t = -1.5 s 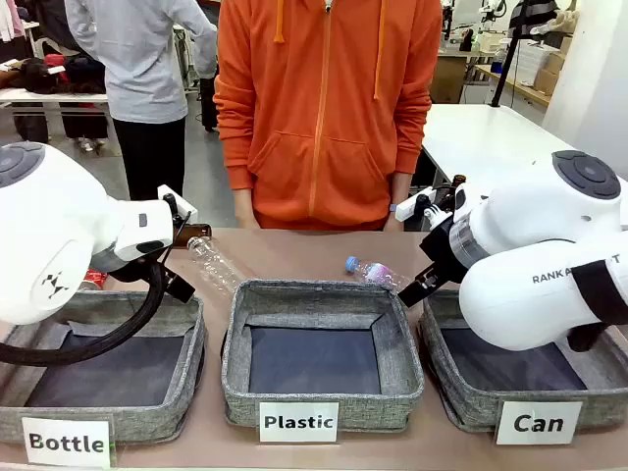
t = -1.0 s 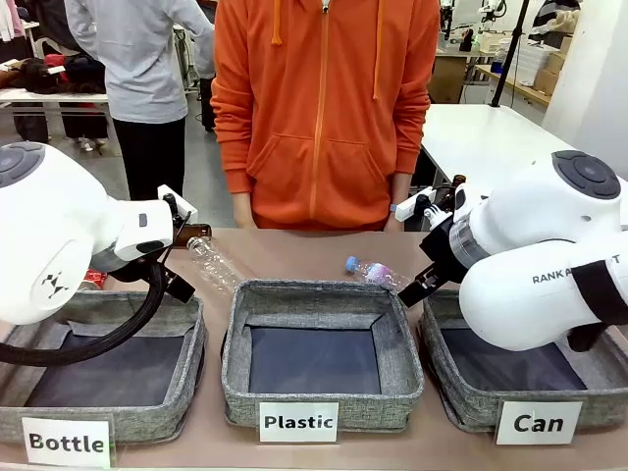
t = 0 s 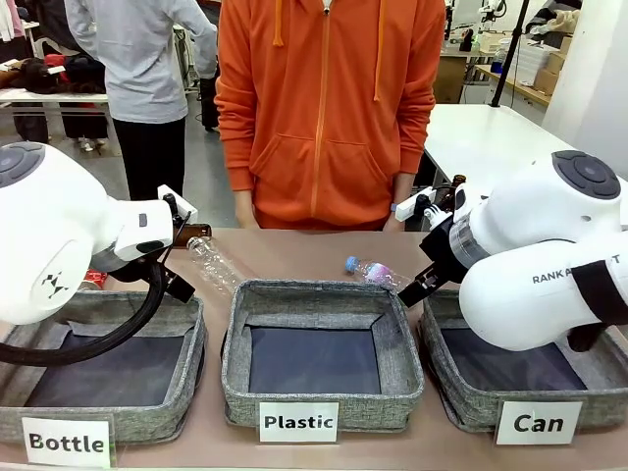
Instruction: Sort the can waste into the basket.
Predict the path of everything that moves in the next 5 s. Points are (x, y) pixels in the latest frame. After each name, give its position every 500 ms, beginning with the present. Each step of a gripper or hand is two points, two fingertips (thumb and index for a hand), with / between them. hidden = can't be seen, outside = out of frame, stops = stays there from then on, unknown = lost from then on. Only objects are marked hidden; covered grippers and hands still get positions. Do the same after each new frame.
brown glass bottle: (172, 235) (172, 235) (172, 235) (172, 235) (172, 235) (208, 219) (267, 189) (238, 219) (146, 313) (116, 371) (119, 372)
hand on the left: (259, 231)/(252, 245) (264, 227)/(257, 241) (268, 224)/(262, 236) (261, 222)/(255, 234) (209, 221)/(200, 241) (216, 204)/(213, 230) (260, 172)/(268, 209) (232, 203)/(226, 241) (178, 279)/(146, 309) (181, 320)/(157, 347) (219, 282)/(203, 303)
robot's left gripper: (188, 299)/(154, 276) (199, 289)/(164, 266) (102, 244)/(67, 236) outside outside outside outside outside outside outside outside
robot's right gripper: (434, 276)/(402, 299) (440, 267)/(406, 291) (540, 215)/(503, 212) outside outside outside outside outside/(603, 256) (608, 262)/(580, 268) (579, 259)/(556, 269) (558, 256)/(536, 263)

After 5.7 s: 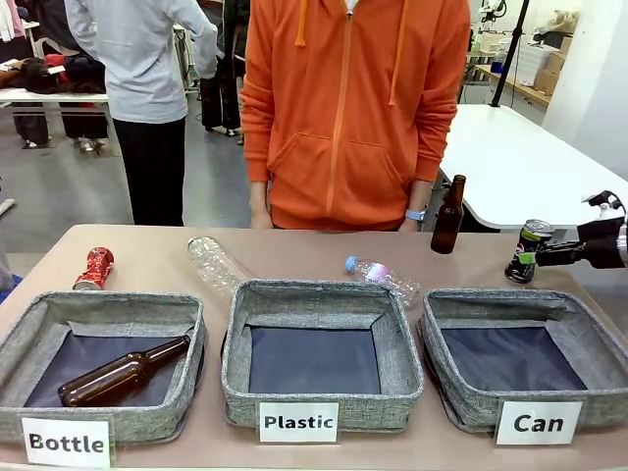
small plastic bottle with blue cap: (383, 279) (383, 279) (383, 279) (383, 279) (383, 279) (383, 279) (374, 266) (360, 246) (344, 262) (327, 332) (302, 368)
crushed black can: (528, 251) (528, 251) (526, 250) (525, 244) (543, 244) (556, 279) (543, 319) (521, 349) (507, 368) stops
hand on the left: (272, 230)/(267, 242) (248, 229)/(244, 242) (232, 229)/(228, 242) (230, 229)/(225, 242) (236, 228)/(232, 242) (254, 228)/(248, 241) (264, 228)/(257, 241) (264, 228)/(258, 241) (264, 228)/(257, 241) stops
hand on the right: (397, 233)/(402, 247) (375, 231)/(381, 245) (363, 230)/(369, 243) (364, 228)/(371, 238) (354, 221)/(357, 231) (355, 237)/(374, 255) (361, 242)/(383, 267) (363, 228)/(368, 260) (366, 233)/(361, 271) (372, 270)/(364, 312) (351, 253)/(337, 282)
robot's right gripper: (541, 254)/(520, 259) (533, 248)/(513, 253) (516, 247)/(510, 249) (513, 245)/(510, 246) (533, 226)/(525, 230) (545, 290)/(547, 303) (537, 297)/(547, 324) (538, 295)/(551, 328) (541, 291)/(556, 328) (543, 261)/(569, 264) (546, 234)/(576, 214)

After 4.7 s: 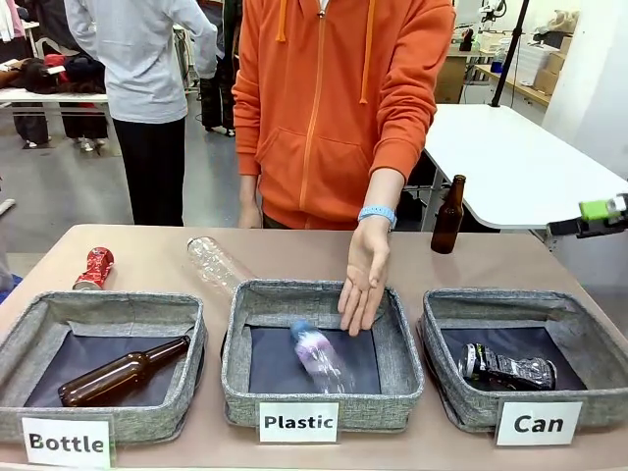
small plastic bottle with blue cap: (320, 360) (290, 373) (293, 369) (304, 364) stops
large clear plastic bottle: (222, 271) (222, 271) (222, 271) (222, 271) (222, 271) (222, 271) (222, 271) (222, 271) (220, 272) (237, 258) (300, 271)
hand on the left: (261, 228)/(255, 241) (258, 228)/(253, 241) (247, 228)/(242, 241) (242, 228)/(237, 242) (236, 229)/(231, 242) (238, 228)/(233, 242) (242, 221)/(237, 234) (234, 229)/(218, 241) (248, 274)/(215, 293) (266, 254)/(233, 282) (327, 272)/(299, 295)
hand on the right: (374, 285)/(366, 328) (337, 233)/(317, 252) (342, 226)/(350, 231) (361, 229)/(367, 240) (365, 232)/(371, 245) (366, 233)/(371, 246) (368, 233)/(374, 247) (371, 233)/(377, 247) (372, 233)/(378, 247) stops
robot's left gripper: outside outside outside outside (19, 269)/outside (100, 250)/(50, 274) (102, 253)/(52, 276) (89, 224)/(39, 232) (56, 213)/(11, 226) outside outside

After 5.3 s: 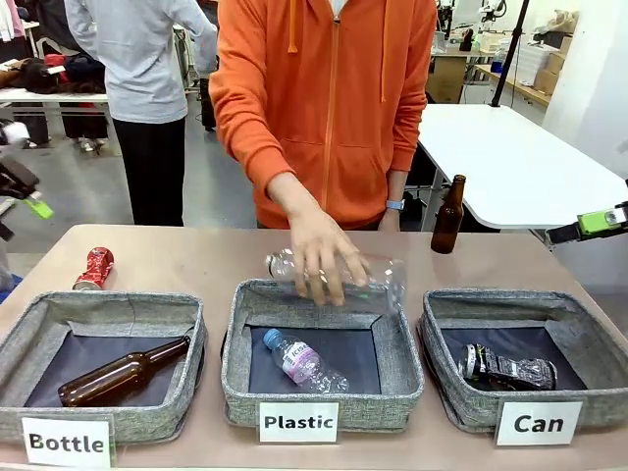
brown glass bottle: (448, 216) (448, 216) (448, 216) (448, 216) (448, 216) (448, 216) (450, 217) (399, 214) (348, 201) (284, 210) (180, 269)
small plastic bottle with blue cap: (305, 364) (297, 371) (291, 376) stops
large clear plastic bottle: (339, 279) (329, 323) (324, 349) stops
crushed red can: (94, 271) (94, 271) (94, 271) (94, 271) (92, 270) (90, 268) (86, 250) (22, 240) hidden hidden (27, 245)
hand on the left: (364, 283)/(339, 303) (352, 290)/(331, 309) (328, 265)/(313, 276) (282, 231)/(273, 239) (256, 228)/(250, 240) (249, 228)/(243, 240) (254, 228)/(248, 240) (275, 222)/(268, 232) (309, 196)/(305, 221) (295, 193)/(282, 224) (198, 246)/(159, 268)
hand on the right: (378, 232)/(384, 245) (380, 232)/(385, 246) (379, 233)/(385, 247) (369, 232)/(375, 246) (368, 230)/(378, 241) (389, 227)/(406, 226) (434, 222)/(455, 230) (394, 204)/(406, 229) (354, 192)/(352, 217) (340, 197)/(337, 214) (364, 221)/(371, 226)
robot's left gripper: (44, 217)/(11, 237) (86, 234)/(43, 245) (108, 264)/(64, 268) (115, 277)/(74, 280) (110, 275)/(86, 277) (105, 278)/(93, 279) (97, 271)/(96, 271) (55, 243)/(54, 243) outside outside (56, 255)/(55, 255)

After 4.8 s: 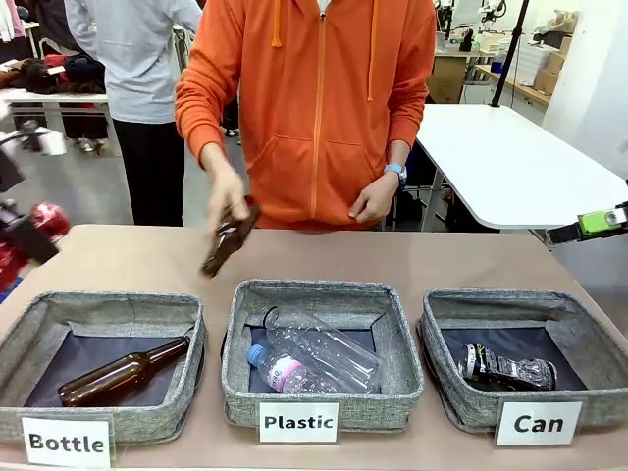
brown glass bottle: (231, 236) (103, 319) (89, 353) stops
crushed red can: (27, 245) hidden hidden hidden hidden (174, 271) (333, 320) (342, 313) (405, 297) (509, 301) (531, 325)
hand on the left: (242, 216)/(212, 238) (132, 292)/(78, 312) (120, 331)/(76, 347) (204, 250)/(188, 264) (231, 230)/(224, 244) (239, 228)/(234, 241) outside outside outside outside outside
hand on the right: (350, 215)/(357, 221) (384, 230)/(391, 234) (384, 229)/(391, 233) (375, 229)/(382, 239) (367, 230)/(373, 242) (363, 231)/(369, 243) (364, 231)/(370, 243) (365, 231)/(371, 243) outside (388, 232)/(394, 245) outside
robot's left gripper: (45, 276)/(44, 276) outside outside outside outside (217, 279)/(216, 278) (362, 344)/(362, 343) (355, 345)/(355, 343) (410, 299)/(410, 298) (534, 346)/(534, 345) (542, 349)/(542, 348)
robot's right gripper: (549, 239)/(579, 223) (549, 239)/(579, 223) (549, 239)/(580, 223) (549, 239)/(579, 223) (549, 239)/(579, 223) (549, 239)/(579, 223) (549, 239)/(579, 223) (549, 239)/(579, 223) (565, 259)/(594, 239) outside outside

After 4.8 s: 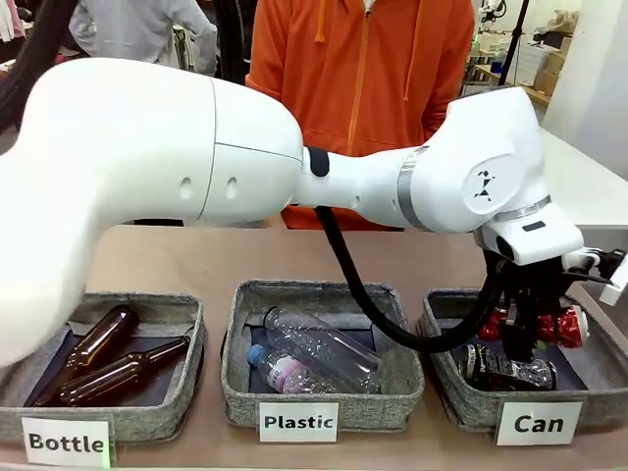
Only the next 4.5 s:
crushed red can: (532, 326) (529, 324) (524, 343) (546, 381) stops
robot's left gripper: (543, 359)/(543, 358) (531, 348)/(538, 333) (528, 345)/(540, 319) (514, 324)/(529, 283) (422, 234)/(426, 198) (269, 213)/(262, 186) (176, 197)/(178, 194) (112, 227)/(139, 248) (107, 239)/(134, 261) (110, 236)/(136, 258)
robot's right gripper: outside outside outside outside outside (534, 246)/(544, 215) (447, 256)/(444, 226) (439, 232)/(445, 192) (444, 231)/(451, 190) (443, 231)/(450, 191)

